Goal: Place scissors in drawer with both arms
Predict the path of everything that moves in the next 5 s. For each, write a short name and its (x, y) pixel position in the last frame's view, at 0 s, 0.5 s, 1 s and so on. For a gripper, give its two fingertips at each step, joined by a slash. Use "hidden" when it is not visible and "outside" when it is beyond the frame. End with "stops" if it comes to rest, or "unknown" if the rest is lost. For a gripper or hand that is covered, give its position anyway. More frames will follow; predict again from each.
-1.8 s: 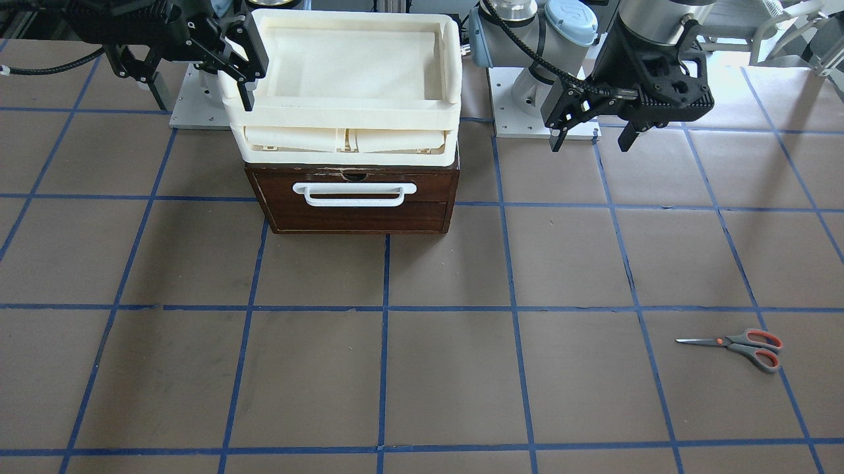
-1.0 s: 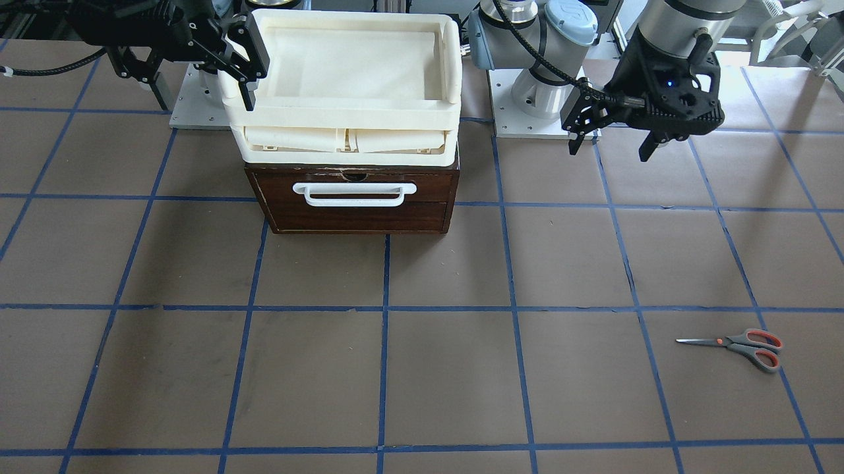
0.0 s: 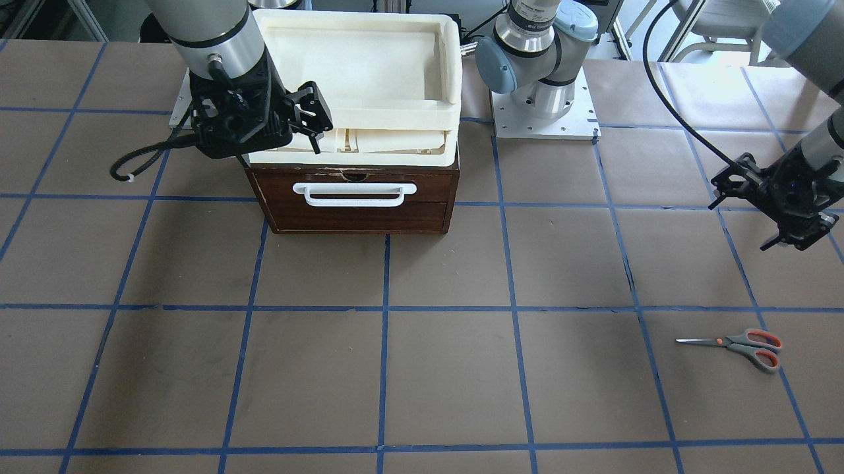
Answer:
robot's left gripper: (758, 245)/(710, 209) (769, 306)/(741, 261) (759, 330)/(748, 286) (753, 344)/(744, 300) (748, 355)/(734, 312) (741, 356)/(726, 314) (737, 356)/(724, 316) (730, 352)/(723, 324) (729, 348)/(725, 334) stops
robot's right gripper: (313, 147)/(249, 159) (340, 151)/(291, 186) (344, 166)/(315, 213) (344, 194)/(336, 246) (350, 194)/(352, 244) (351, 191)/(354, 241) (352, 191)/(354, 240) (352, 190)/(353, 240) (354, 195)/(354, 244) (354, 198)/(353, 241) (355, 206)/(355, 241)

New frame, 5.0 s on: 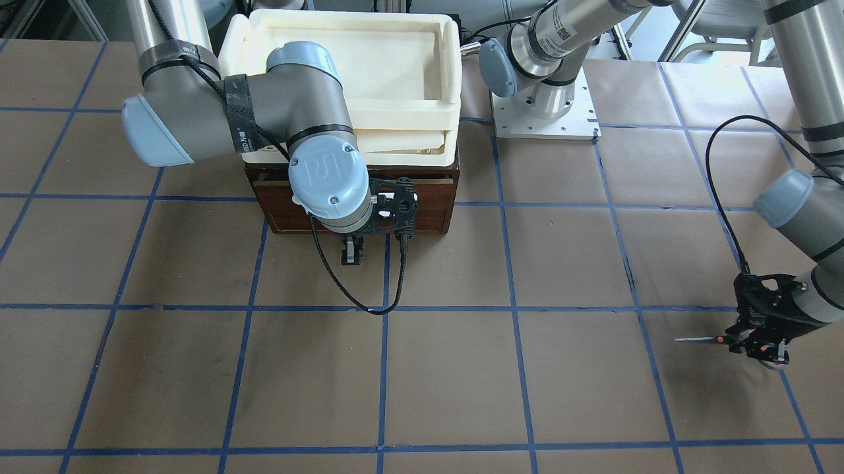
wooden drawer with white handle: (353, 196) (353, 200) (353, 204) (353, 209) (353, 214) (353, 220) (353, 225) stops
robot's right gripper: (355, 205)/(355, 241) (358, 218)/(358, 252) (358, 230)/(357, 264) (356, 243)/(355, 277) (354, 253)/(353, 288) (355, 264)/(354, 297) (356, 275)/(356, 307) (352, 284)/(352, 316) (351, 295)/(351, 326) (349, 300)/(349, 331) (342, 280)/(342, 314)

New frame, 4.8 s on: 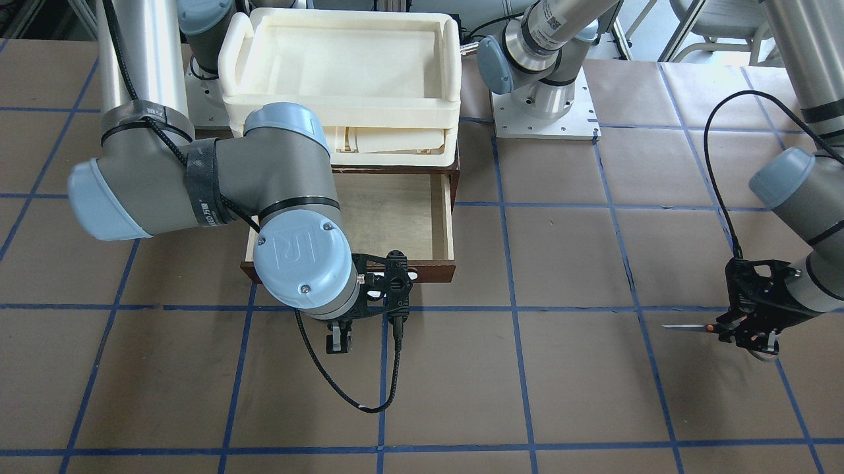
orange and grey scissors: (732, 333) (731, 332) (730, 330) (727, 324) (721, 315) (709, 297) (691, 274) (585, 246) (485, 223) (422, 219) (398, 220)
robot's left gripper: (720, 339)/(718, 323) (717, 336)/(715, 320) (717, 335)/(715, 319) (718, 334)/(716, 319) (711, 322)/(709, 306) (697, 299)/(695, 282) (667, 273)/(665, 256) (580, 248)/(578, 231) (469, 225)/(466, 208) (409, 225)/(406, 208) (383, 225)/(381, 209)
robot's right gripper: (343, 286)/(343, 321) (341, 275)/(341, 307) (342, 281)/(343, 312) (344, 292)/(345, 324) (346, 302)/(347, 335) (347, 305)/(349, 342) (323, 281)/(308, 341) (259, 232)/(211, 281) (199, 176)/(132, 203) (194, 160)/(125, 152) (240, 170)/(171, 160)

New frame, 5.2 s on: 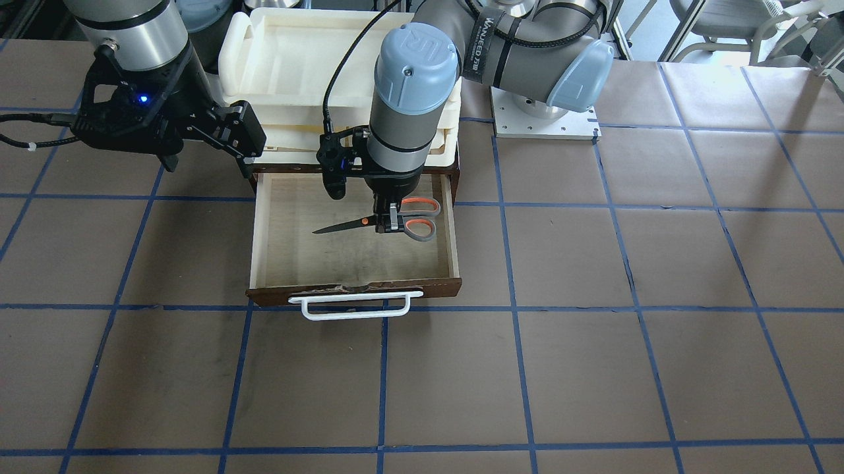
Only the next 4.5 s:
orange and grey scissors: (389, 221) (387, 226) (386, 230) (384, 234) (383, 238) stops
robot's left gripper: (380, 228)/(378, 212) (380, 235)/(377, 219) (376, 234)/(374, 219) (374, 238)/(373, 222) (373, 239)/(371, 221) (382, 240)/(376, 198) (496, 216)/(466, 167) (561, 157)/(497, 130) (595, 152)/(530, 147) (592, 151)/(530, 149)

